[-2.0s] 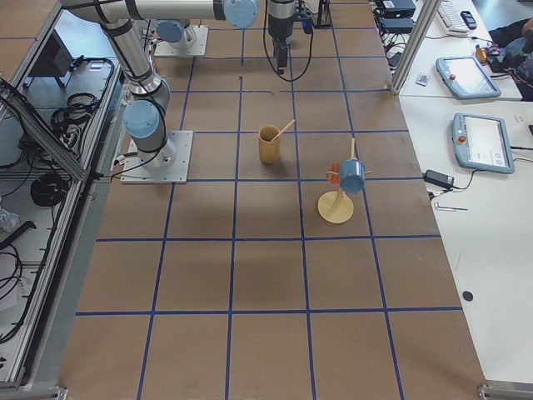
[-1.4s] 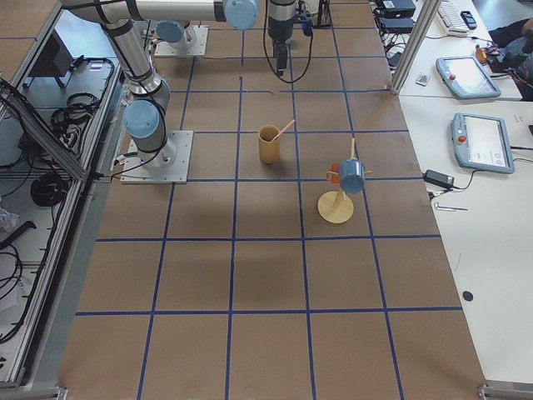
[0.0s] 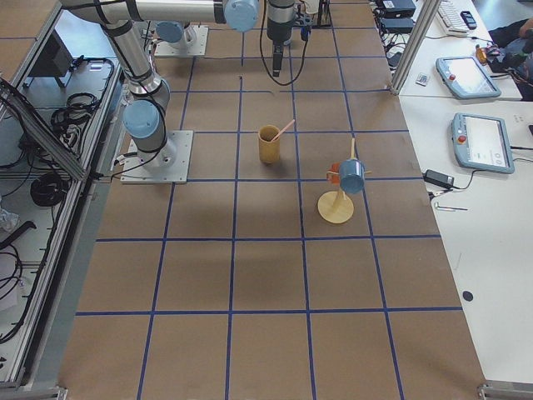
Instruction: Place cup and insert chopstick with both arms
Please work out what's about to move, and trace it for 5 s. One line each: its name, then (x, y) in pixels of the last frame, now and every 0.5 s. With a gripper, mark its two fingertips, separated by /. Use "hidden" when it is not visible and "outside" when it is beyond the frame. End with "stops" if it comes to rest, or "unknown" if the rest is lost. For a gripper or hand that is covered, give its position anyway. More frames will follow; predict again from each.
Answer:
right gripper: (276, 77)/(277, 72) (275, 77)/(277, 72) (275, 77)/(277, 72) (277, 85)/(279, 80) (283, 101)/(283, 96) (288, 117)/(288, 112) (289, 126)/(289, 121) (288, 130)/(288, 126) (289, 129)/(289, 125) (291, 125)/(291, 122) (293, 118)/(293, 116)
left gripper: outside outside outside outside outside outside outside (287, 23)/(287, 19) (289, 30)/(289, 25) (290, 39)/(290, 35) (291, 51)/(291, 47)

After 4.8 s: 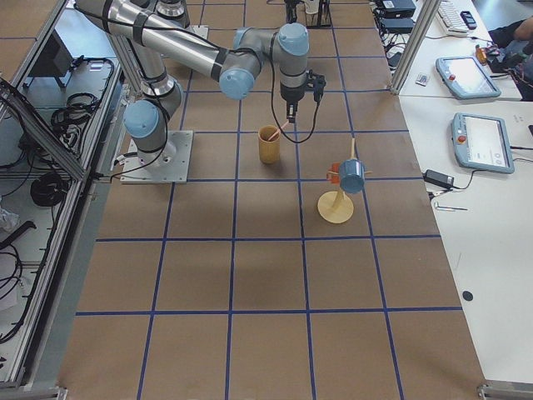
pink chopstick: (277, 132) (281, 123) (284, 113) (290, 103) (295, 85) (300, 62) (301, 57) (301, 55) (301, 60) (303, 68) (305, 72)
right gripper: (291, 123)/(291, 120) (296, 112)/(296, 109) (300, 101)/(300, 98) (305, 88)/(305, 85) (309, 68)/(309, 65) (310, 44)/(310, 41) (310, 38)/(310, 35) (309, 35)/(309, 33) (309, 40)/(309, 38) (307, 44)/(307, 40) (303, 50)/(303, 45)
left gripper: (291, 45)/(291, 41) (291, 60)/(291, 56) (291, 75)/(291, 71) (290, 73)/(290, 68) outside outside outside outside outside outside outside

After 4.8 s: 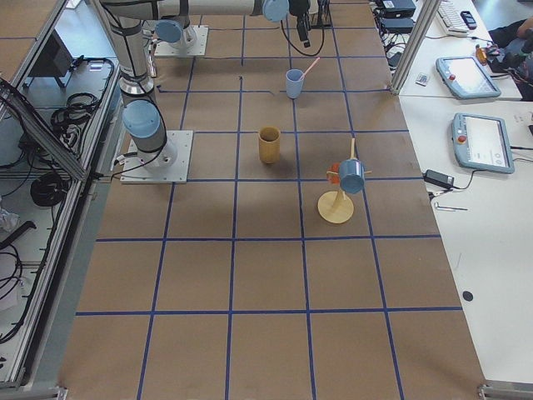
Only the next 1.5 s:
right gripper: (306, 47)/(306, 42) (299, 55)/(298, 50) (290, 62)/(291, 57) (282, 68)/(282, 63)

